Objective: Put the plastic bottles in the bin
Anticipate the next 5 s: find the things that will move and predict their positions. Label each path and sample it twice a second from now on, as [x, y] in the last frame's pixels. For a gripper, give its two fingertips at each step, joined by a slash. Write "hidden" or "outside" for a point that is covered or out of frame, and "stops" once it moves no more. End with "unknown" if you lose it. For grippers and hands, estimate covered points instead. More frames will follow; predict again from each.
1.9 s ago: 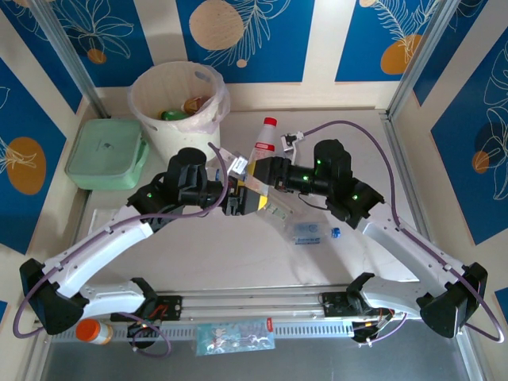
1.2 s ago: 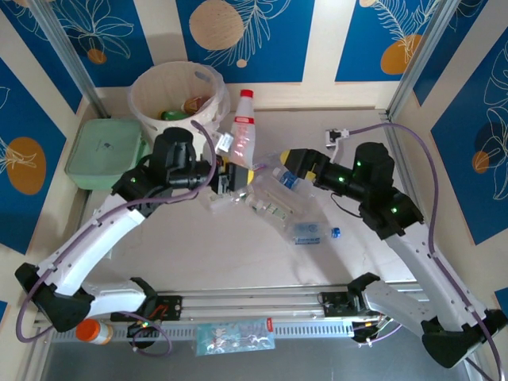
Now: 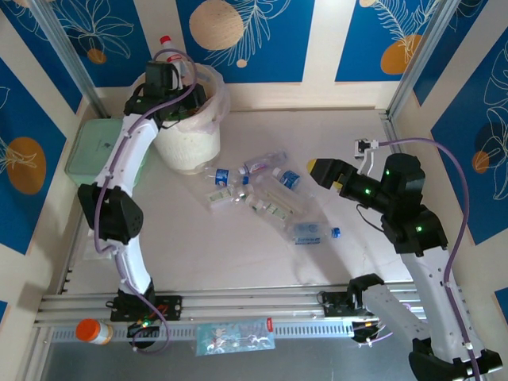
red-capped bottle with red label: [179, 70] hidden [186, 108] stops
blue-capped bottle with light blue label: [312, 233] [312, 233] [312, 233] [312, 233] [312, 233] [312, 233] [312, 233] [311, 226] [310, 215] [308, 203] [291, 199]
robot's left gripper: [187, 99]/[200, 95] [179, 109]/[202, 101] [167, 94]/[193, 85] [181, 124]/[206, 119] [201, 177]/[224, 178] [199, 182]/[221, 185] [195, 184]/[218, 189] [195, 183]/[218, 189] [198, 184]/[221, 190] [204, 178]/[226, 184] [233, 192]/[254, 203]
robot's right gripper: [310, 163]/[326, 170] [313, 165]/[329, 172] [314, 165]/[330, 172] [316, 167]/[332, 175] [316, 198]/[336, 216] [339, 224]/[347, 248] [331, 220]/[338, 242] [331, 224]/[335, 240] [336, 226]/[338, 234] [339, 195]/[342, 202] [296, 162]/[301, 166]

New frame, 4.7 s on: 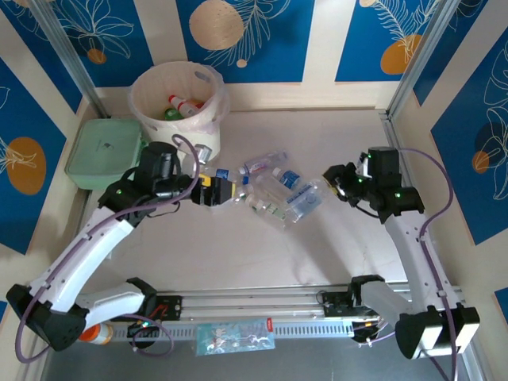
blue-capped bottle with light blue label: [308, 198] [280, 199] [263, 199] [262, 197] [252, 181] [208, 103] [175, 68] hidden hidden [179, 110] hidden
robot's left gripper: [213, 182]/[234, 188] [240, 196]/[259, 210] [253, 202]/[269, 217] [255, 205]/[265, 214] [251, 191]/[261, 200] [202, 115]/[217, 118] [171, 81]/[186, 78] [176, 101]/[189, 97] [175, 112]/[198, 104] [166, 97]/[191, 86] [184, 131]/[208, 127]
robot's right gripper: [326, 177]/[330, 183] [281, 163]/[287, 167] [266, 171]/[272, 174] [267, 171]/[273, 174] [280, 159]/[299, 167] [303, 156]/[321, 163] [313, 165]/[331, 171] [315, 168]/[332, 174] [313, 170]/[330, 175] [311, 167]/[328, 174] [277, 183]/[298, 185]

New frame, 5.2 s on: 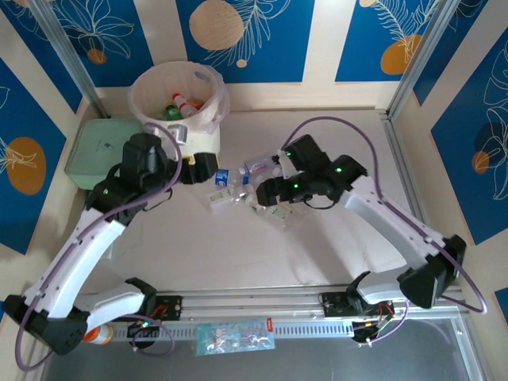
clear bottle with green and white label: [269, 210] [269, 210] [268, 212] [264, 215] [261, 208] [247, 198] [245, 201] [234, 183] [218, 151] [201, 119] [191, 109]
robot's left gripper: [192, 158]/[215, 157] [182, 197]/[204, 198] [182, 199]/[204, 200] [181, 199]/[204, 200] [181, 197]/[206, 198] [221, 180]/[231, 185] [237, 179]/[242, 183] [241, 181]/[245, 184] [235, 160]/[240, 163] [186, 100]/[195, 98] [154, 67]/[162, 60]
robot's right gripper: [263, 198]/[285, 193] [264, 211]/[287, 203] [265, 224]/[286, 212] [265, 227]/[278, 218] [261, 219]/[274, 210] [246, 219]/[256, 209] [244, 223]/[253, 213] [244, 222]/[254, 211] [252, 215]/[269, 197] [264, 204]/[282, 187] [280, 191]/[301, 181]

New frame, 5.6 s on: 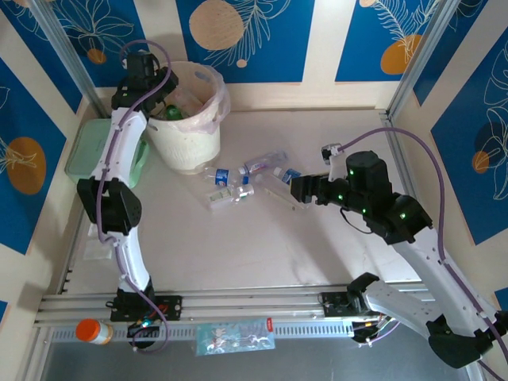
white-capped bottle with blue label: [295, 179] [295, 179] [295, 179] [295, 179] [296, 183] [297, 184] [297, 185] [296, 186] [300, 181] [297, 165] [274, 157]
robot's left gripper: [162, 85]/[170, 78] [161, 100]/[180, 85] [152, 86]/[174, 71] [172, 122]/[195, 115] [181, 183]/[203, 180] [189, 193]/[210, 196] [190, 192]/[212, 196] [191, 191]/[212, 196] [192, 193]/[213, 197] [194, 192]/[217, 194] [222, 176]/[239, 180]
robot's right gripper: [293, 181]/[315, 177] [291, 181]/[313, 179] [291, 182]/[313, 179] [283, 186]/[305, 186] [277, 174]/[297, 176] [288, 176]/[311, 176] [286, 181]/[309, 179] [287, 182]/[304, 181] [295, 185]/[309, 186] [297, 161]/[310, 164] [267, 148]/[276, 153]

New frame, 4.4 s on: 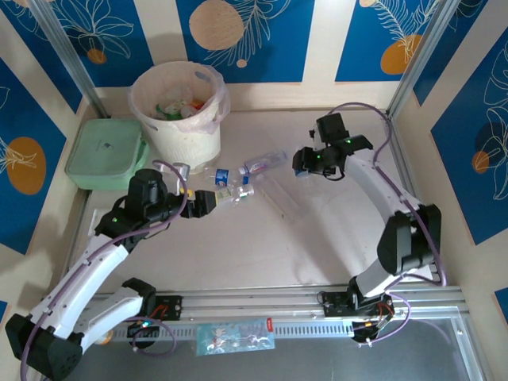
white-capped bottle with blue label: [302, 167] [275, 157] [269, 158] [263, 158] [257, 159] [242, 141] [208, 102] [186, 77] hidden hidden [198, 103]
robot's left gripper: [193, 193]/[216, 196] [217, 179]/[235, 182] [240, 174]/[255, 181] [252, 176]/[263, 181] [259, 180]/[271, 185] [256, 179]/[266, 184] [216, 132]/[230, 133] [181, 91]/[196, 84] [184, 100]/[198, 92] [182, 109]/[205, 96] [169, 98]/[196, 87]
robot's right gripper: [298, 166]/[312, 168] [274, 148]/[283, 153] [252, 154]/[258, 160] [259, 154]/[263, 160] [261, 152]/[264, 159] [264, 150]/[271, 164] [291, 152]/[300, 164] [296, 159]/[306, 172] [297, 165]/[308, 179] [299, 168]/[310, 182] [290, 173]/[307, 184]

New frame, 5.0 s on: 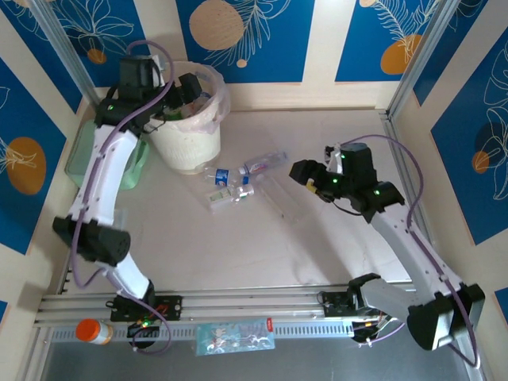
large clear square bottle: [279, 198] [279, 198] [279, 198] [279, 199] [274, 193] [259, 175] [253, 168] [252, 168] [252, 168] [230, 148] [192, 113]
robot's left gripper: [169, 98]/[196, 87] [187, 166]/[211, 160] [202, 202]/[220, 198] [204, 199]/[221, 196] [199, 195]/[218, 189] [219, 178]/[236, 175] [241, 160]/[245, 163] [256, 158]/[251, 162] [254, 164]/[253, 169] [234, 119]/[238, 123] [170, 63]/[185, 59]
robot's right gripper: [291, 173]/[307, 184] [270, 199]/[295, 192] [276, 209]/[300, 201] [278, 214]/[294, 208] [278, 214]/[291, 208] [261, 195]/[273, 190] [252, 194]/[257, 190] [252, 194]/[252, 191] [253, 194]/[254, 190] [268, 187]/[274, 180] [278, 185]/[287, 181]

